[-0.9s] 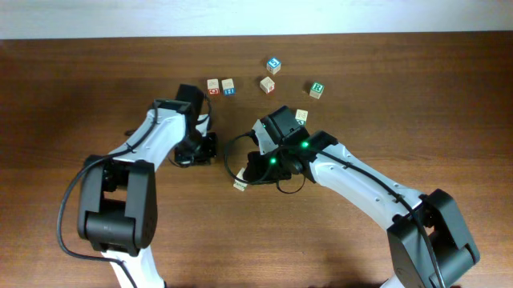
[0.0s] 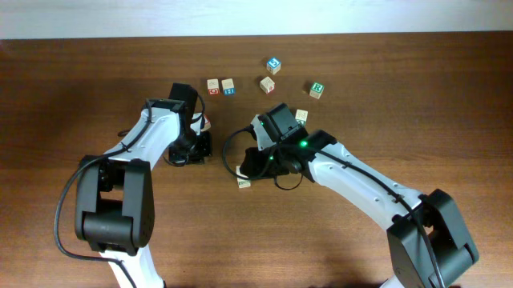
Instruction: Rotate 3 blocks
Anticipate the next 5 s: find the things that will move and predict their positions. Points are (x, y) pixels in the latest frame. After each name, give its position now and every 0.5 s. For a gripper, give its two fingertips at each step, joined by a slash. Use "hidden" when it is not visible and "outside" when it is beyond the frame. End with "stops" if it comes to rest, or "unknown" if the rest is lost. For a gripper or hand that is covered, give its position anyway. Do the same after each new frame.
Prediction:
robot's left gripper: (203, 159)/(203, 159) (202, 152)/(202, 152) (132, 141)/(164, 133) (120, 182)/(164, 163) (122, 182)/(166, 163) (122, 182)/(166, 164) (122, 182)/(166, 164) (122, 182)/(166, 164) (115, 189)/(158, 171) (121, 179)/(167, 179) (119, 182)/(164, 181)
robot's right gripper: (241, 172)/(245, 171) (238, 159)/(257, 155) (326, 149)/(378, 142) (384, 200)/(440, 202) (391, 193)/(448, 197) (374, 181)/(421, 176) (358, 179)/(399, 174) stops

